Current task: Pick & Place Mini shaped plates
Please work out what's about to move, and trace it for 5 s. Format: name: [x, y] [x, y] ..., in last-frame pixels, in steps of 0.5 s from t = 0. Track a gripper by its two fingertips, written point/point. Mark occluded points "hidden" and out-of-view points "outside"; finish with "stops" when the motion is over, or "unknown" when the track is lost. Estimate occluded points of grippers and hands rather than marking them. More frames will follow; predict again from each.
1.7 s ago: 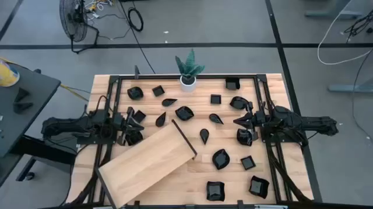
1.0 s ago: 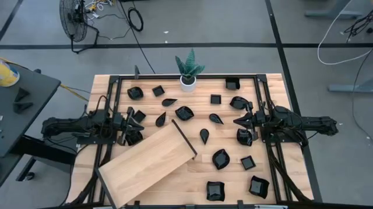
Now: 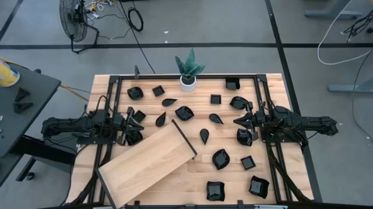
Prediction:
robot's left gripper: [144, 128]/[144, 129] [144, 128]/[144, 129] [144, 128]/[144, 129] [143, 127]/[143, 127] [134, 123]/[134, 123] [121, 118]/[121, 119] [106, 114]/[106, 115] [96, 115]/[96, 116] stops
robot's right gripper: [233, 122]/[233, 121] [233, 122]/[233, 121] [233, 122]/[233, 121] [234, 121]/[234, 120] [235, 119]/[235, 118] [247, 115]/[246, 114] [265, 112]/[265, 112] [268, 117]/[268, 116] [269, 122]/[269, 121] stops

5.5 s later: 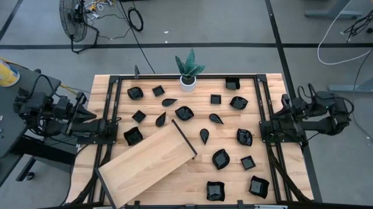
robot's right gripper: [269, 118]/[269, 117] [269, 118]/[269, 117] [270, 117]/[269, 116] [270, 117]/[269, 116] [263, 117]/[263, 116] [250, 110]/[250, 109] [243, 97]/[243, 96] [235, 95]/[236, 95] [228, 94]/[229, 94] [221, 94]/[227, 93] [216, 93]/[223, 93]

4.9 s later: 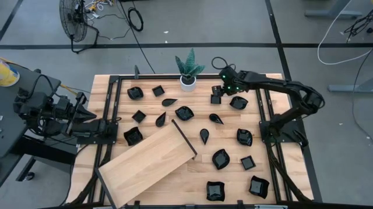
small black square plate: [216, 99] [216, 99] [216, 99] [216, 99] [216, 99] [216, 99] [216, 98] [211, 101] [204, 106] [198, 110] [190, 121]
robot's right gripper: [216, 93]/[224, 92] [217, 96]/[224, 96] [219, 98]/[225, 98] [217, 99]/[223, 100] [218, 100]/[221, 100] [220, 100]/[220, 100] [219, 98]/[219, 98] [217, 100]/[217, 100] [211, 102]/[211, 102] [202, 108]/[202, 108] [191, 125]/[191, 125]

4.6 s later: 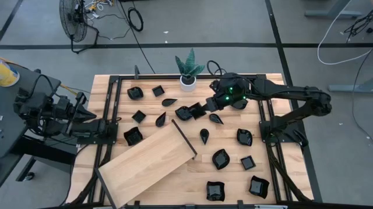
small black square plate: [197, 111] [188, 123] [180, 135] [171, 147] [161, 153] [159, 156] [159, 155] [160, 154] [165, 148] [168, 146] [170, 147]
robot's right gripper: [200, 110]/[200, 110] [189, 130]/[189, 130] [187, 144]/[187, 144] [175, 145]/[175, 145] [165, 151]/[165, 151] [163, 153]/[163, 153] [158, 148]/[158, 148] [162, 148]/[162, 148] [166, 138]/[166, 138] [172, 142]/[172, 142] [175, 144]/[175, 144]

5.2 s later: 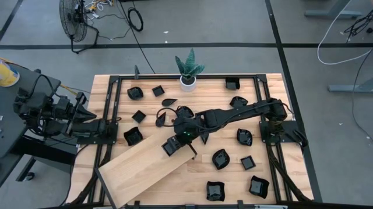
robot's right gripper: [175, 144]/[175, 144] [174, 143]/[174, 143] [176, 142]/[176, 142] [178, 143]/[178, 143] [177, 144]/[177, 144] [177, 143]/[177, 143] [179, 143]/[179, 143] [179, 143]/[179, 143] [178, 144]/[180, 143] [178, 143]/[181, 141] [178, 137]/[181, 135]

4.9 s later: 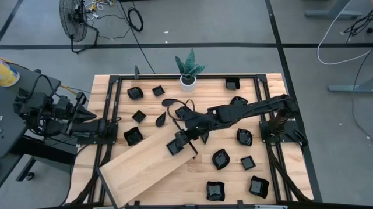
robot's right gripper: [177, 139]/[180, 137] [182, 126]/[184, 123] [199, 125]/[202, 122] [212, 130]/[215, 128] [213, 126]/[215, 124] [218, 113]/[221, 112] [219, 115]/[223, 112] [218, 119]/[223, 116] [218, 119]/[222, 116] [218, 120]/[221, 117] [218, 122]/[221, 119]

